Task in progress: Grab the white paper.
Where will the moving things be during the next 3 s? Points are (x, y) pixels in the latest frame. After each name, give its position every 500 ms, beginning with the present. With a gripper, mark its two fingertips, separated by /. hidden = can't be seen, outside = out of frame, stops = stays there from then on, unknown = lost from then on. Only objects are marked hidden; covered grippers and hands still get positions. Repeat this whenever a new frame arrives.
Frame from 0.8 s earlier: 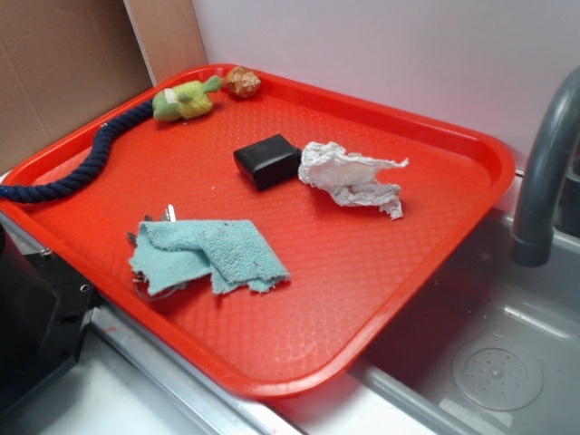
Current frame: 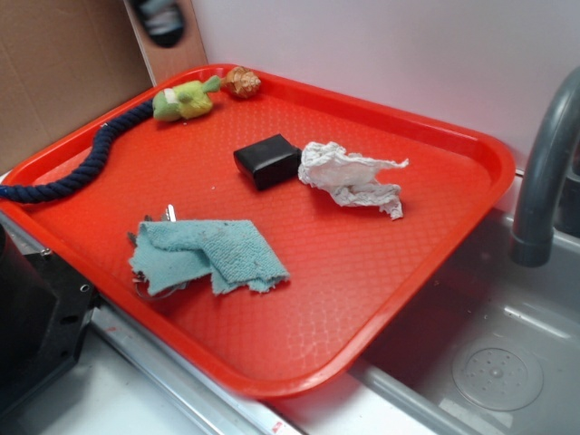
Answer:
crumpled white paper: (350, 177) (350, 177) (350, 177) (350, 177) (350, 177) (231, 142) (113, 108)
robot's right gripper: (151, 2)/(177, 30) (305, 69)/(308, 113) (332, 127)/(315, 174) (332, 126)/(316, 174) (389, 187)/(370, 228) (353, 191)/(346, 209) (174, 120)/(176, 129)

